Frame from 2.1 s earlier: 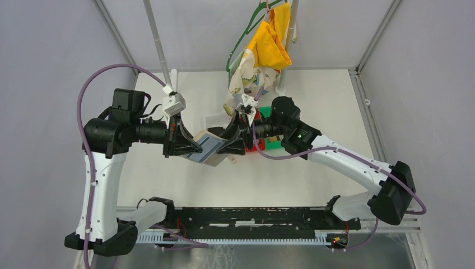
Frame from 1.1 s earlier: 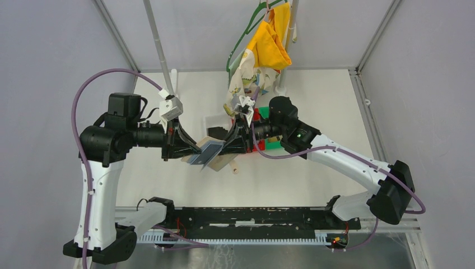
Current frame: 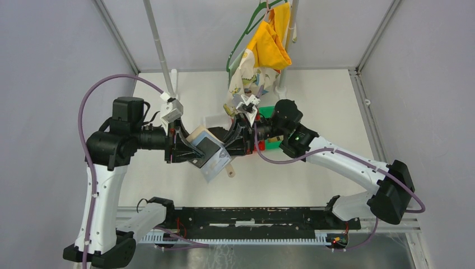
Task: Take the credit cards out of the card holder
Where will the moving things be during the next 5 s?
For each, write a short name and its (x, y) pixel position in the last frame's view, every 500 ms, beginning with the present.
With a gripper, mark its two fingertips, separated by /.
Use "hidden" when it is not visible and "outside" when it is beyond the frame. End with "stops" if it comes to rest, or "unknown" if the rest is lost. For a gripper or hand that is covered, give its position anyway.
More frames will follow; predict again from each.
beige card holder with clear sleeves: (209, 152) (208, 149) (207, 146) (208, 147) (211, 152) (211, 147) (212, 140) (213, 131) stops
black credit card: (205, 152) (203, 150) (201, 148) (203, 148) (206, 147) (207, 145) (209, 139) (211, 130) stops
robot's left gripper: (205, 149)/(206, 154) (206, 150)/(206, 150) (202, 148)/(202, 148) (204, 150)/(204, 150) (205, 152)/(206, 161) (206, 157)/(206, 157) (210, 146)/(210, 146) (213, 135)/(213, 135) stops
robot's right gripper: (215, 154)/(214, 152) (222, 165)/(214, 141) (231, 147)/(227, 119) (209, 150)/(207, 141) (207, 149)/(207, 149) (207, 154)/(205, 148) (228, 139)/(231, 114) (220, 152)/(221, 142) (217, 146)/(216, 137) (216, 138)/(215, 131) (212, 131)/(212, 131)

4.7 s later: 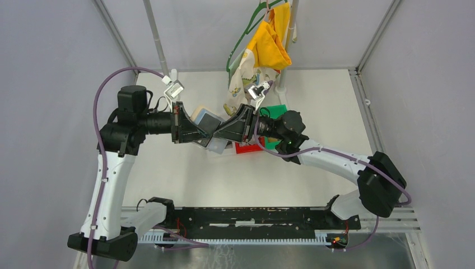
robot's right gripper: (213, 134)/(212, 131) (212, 132)/(212, 132) (217, 135)/(217, 135) (221, 138)/(221, 138) (221, 135)/(221, 135) (224, 137)/(224, 137) (226, 139)/(225, 136) (222, 138)/(220, 135) (219, 138)/(219, 138) stops

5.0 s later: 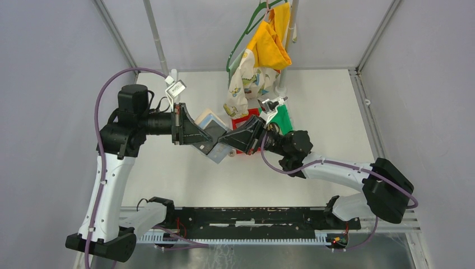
beige card holder with clear sleeves: (213, 135) (214, 133) (213, 130) (212, 129) (211, 128) (209, 127) (207, 126) (207, 126) (207, 126) (207, 125) (207, 118)
black credit card: (211, 137) (213, 137) (215, 138) (224, 138) (234, 138) (234, 138) (225, 138) (220, 140) stops
robot's left gripper: (212, 137)/(212, 138) (212, 134)/(212, 134) (212, 134)/(212, 134) (212, 133)/(212, 134) (210, 130)/(210, 131) (209, 130)/(209, 130) (206, 128)/(206, 128) (206, 127)/(206, 127) (205, 128)/(206, 129) (205, 129)/(205, 129) (206, 121)/(206, 122)
robot's right gripper: (218, 139)/(218, 139) (219, 138)/(219, 138) (223, 141)/(223, 141) (220, 142)/(218, 140) (231, 143)/(231, 143) (246, 133)/(246, 133) (224, 135)/(224, 135) (220, 140)/(220, 140) (220, 141)/(225, 137) (218, 137)/(227, 127) (237, 159)/(243, 143)

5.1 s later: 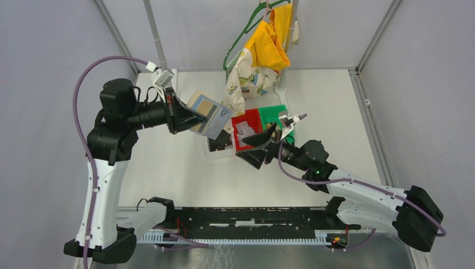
beige card holder with clear sleeves: (208, 115) (208, 100) (205, 98) (206, 99) (205, 97) (204, 96) (205, 96) (209, 99) (210, 99) (209, 105) (204, 130)
robot's left gripper: (206, 117)/(206, 117) (208, 103)/(208, 103) (208, 102)/(208, 103) (205, 105)/(206, 105) (204, 99)/(204, 100) (204, 99)/(204, 99) (204, 98)/(204, 99) (202, 99)/(202, 99) (203, 99)/(204, 100) (198, 105)/(208, 115) (198, 126)/(207, 146)
robot's right gripper: (236, 152)/(242, 140) (224, 133)/(225, 125) (213, 124)/(212, 119) (209, 131)/(206, 125) (215, 131)/(212, 122) (209, 119)/(203, 110) (219, 117)/(210, 106) (224, 112)/(222, 104) (217, 112)/(219, 105) (222, 111)/(223, 109) (214, 133)/(215, 130)

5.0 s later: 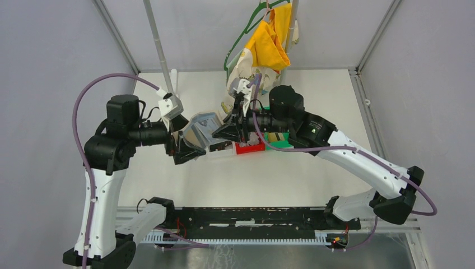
beige card holder with clear sleeves: (203, 132) (201, 154) (198, 163) (195, 163) (201, 155) (204, 146) (203, 144) (207, 147) (211, 153) (213, 156) (215, 155)
robot's left gripper: (198, 128)/(206, 150) (198, 140)/(203, 163) (196, 133)/(202, 158) (203, 140)/(204, 158) (205, 144)/(205, 147) (206, 130)/(207, 133) (206, 131)/(207, 133) (207, 132)/(208, 144) (207, 142)/(207, 151) (206, 149)/(206, 152) (208, 143)/(209, 146)
robot's right gripper: (213, 134)/(214, 130) (213, 150)/(213, 147) (212, 157)/(212, 154) (207, 157)/(206, 154) (210, 164)/(210, 138) (224, 145)/(227, 119) (217, 135)/(215, 128) (214, 130)/(214, 129) (213, 139)/(213, 138) (211, 144)/(210, 143) (213, 149)/(212, 136)

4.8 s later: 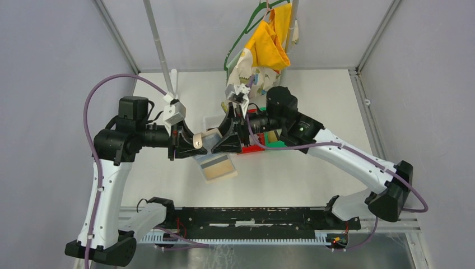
beige card holder with clear sleeves: (215, 155) (216, 154) (217, 152) (218, 146) (216, 133) (214, 129) (213, 127) (213, 127) (212, 126) (212, 123) (212, 122)
robot's left gripper: (207, 148)/(207, 150) (208, 141)/(209, 144) (209, 146)/(209, 152) (209, 148)/(209, 151) (208, 132)/(209, 134) (208, 126)/(209, 128) (210, 128)/(211, 130) (210, 129)/(211, 131) (209, 126)/(210, 128) (209, 123)/(210, 124) (209, 122)/(210, 123)
robot's right gripper: (212, 149)/(211, 138) (213, 141)/(212, 136) (210, 143)/(210, 142) (211, 146)/(210, 141) (230, 119)/(233, 104) (214, 136)/(216, 128) (214, 135)/(215, 127) (214, 130)/(215, 127) (212, 126)/(215, 123) (213, 116)/(221, 112) (213, 111)/(219, 109)

